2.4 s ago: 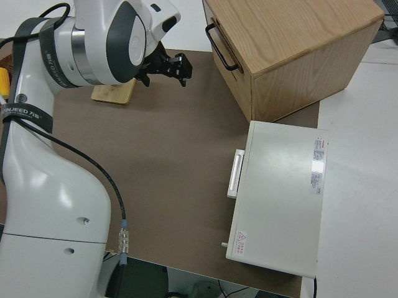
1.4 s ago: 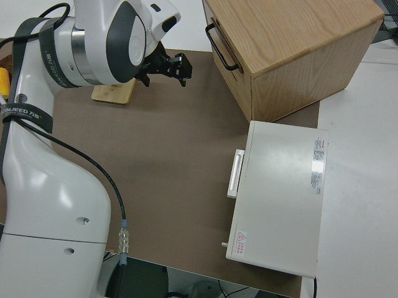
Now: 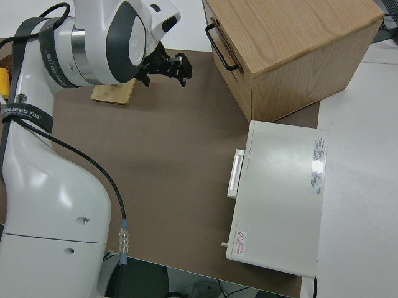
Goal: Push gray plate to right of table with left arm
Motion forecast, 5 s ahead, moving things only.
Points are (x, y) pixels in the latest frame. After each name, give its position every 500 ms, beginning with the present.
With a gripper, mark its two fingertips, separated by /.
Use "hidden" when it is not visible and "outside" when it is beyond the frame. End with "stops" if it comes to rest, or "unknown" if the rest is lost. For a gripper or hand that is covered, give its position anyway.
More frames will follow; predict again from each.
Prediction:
gray plate: hidden hidden hidden hidden hidden hidden hidden hidden hidden (85, 161) (103, 164)
left gripper: outside outside outside outside outside outside outside outside outside (65, 156)/(66, 162) (83, 160)/(84, 166)

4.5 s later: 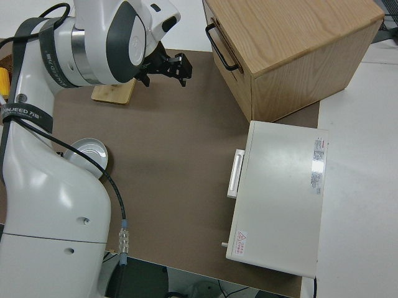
gray plate: (85, 161) (105, 164) (124, 168) (142, 171) (145, 171) (148, 171) stops
left gripper: (65, 156)/(66, 162) (84, 160)/(85, 166) (104, 164)/(105, 170) (122, 168)/(123, 173) (128, 167)/(127, 172) (133, 167)/(131, 171) (133, 164)/(129, 168) (120, 157)/(116, 161) (85, 143)/(82, 148) (50, 130)/(48, 135) outside

